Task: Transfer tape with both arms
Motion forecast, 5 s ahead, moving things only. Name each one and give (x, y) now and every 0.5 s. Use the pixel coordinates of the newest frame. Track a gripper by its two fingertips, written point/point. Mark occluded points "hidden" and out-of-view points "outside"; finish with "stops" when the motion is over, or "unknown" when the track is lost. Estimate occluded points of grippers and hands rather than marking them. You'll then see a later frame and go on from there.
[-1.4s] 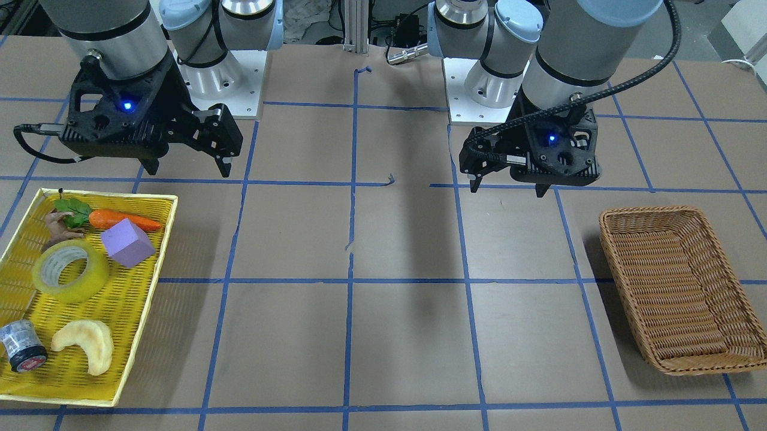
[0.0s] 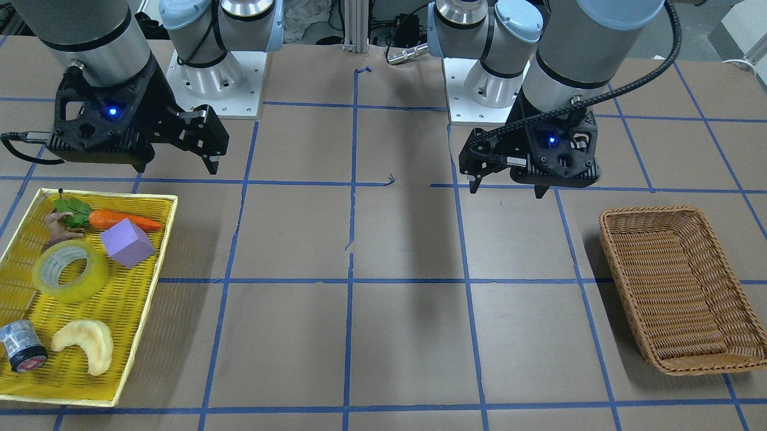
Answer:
robot's right gripper: (213, 168)/(148, 166) (214, 170)/(149, 168) (212, 171)/(147, 169) (202, 173)/(137, 170) (200, 174)/(134, 172) (159, 187)/(92, 194) (84, 228)/(18, 246) (58, 266)/(0, 288) (61, 267)/(10, 294) (69, 271)/(31, 293) (57, 279)/(47, 285)

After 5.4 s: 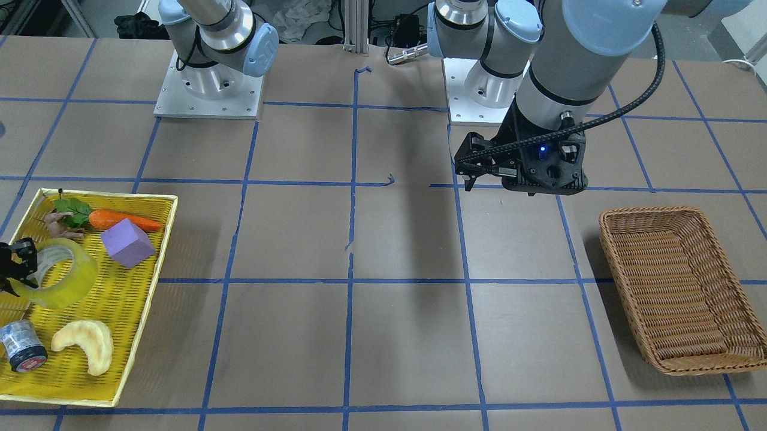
yellow tape roll: (59, 273) (153, 277) (247, 280) (340, 284) (346, 282) stops
robot's left gripper: (526, 191)/(470, 187) (527, 191)/(470, 186) (527, 191)/(470, 187) (527, 191)/(470, 187) (527, 191)/(470, 187) (526, 191)/(469, 187) (508, 210)/(453, 209) (434, 252)/(382, 252) (396, 266)/(351, 267) (394, 268)/(353, 268) (391, 275)/(354, 274)
robot's right gripper: (35, 284)/(23, 291) (104, 299)/(91, 305) (247, 296)/(235, 299) (318, 285)/(307, 286) (330, 280)/(318, 282) (340, 276)/(296, 282) (290, 222)/(232, 226) (233, 166)/(170, 169) (226, 161)/(162, 163) stops

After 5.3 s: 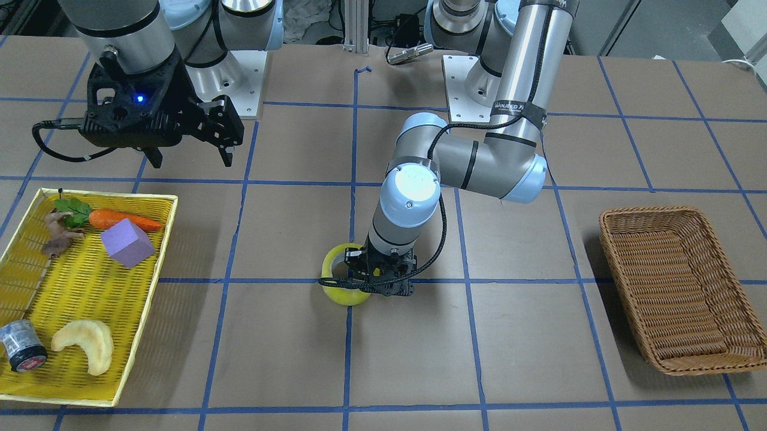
yellow tape roll: (350, 274) (394, 290) (488, 291) (585, 269) (680, 242) (674, 265) (668, 273) (665, 277) (661, 282) stops
robot's left gripper: (381, 278)/(366, 276) (420, 292)/(409, 291) (518, 296)/(507, 294) (639, 272)/(628, 271) (717, 244)/(706, 243) (705, 267)/(694, 266) (695, 279)/(684, 278) (733, 287)/(700, 284) (729, 283)/(675, 282) (626, 246)/(575, 247) (558, 196)/(503, 194)

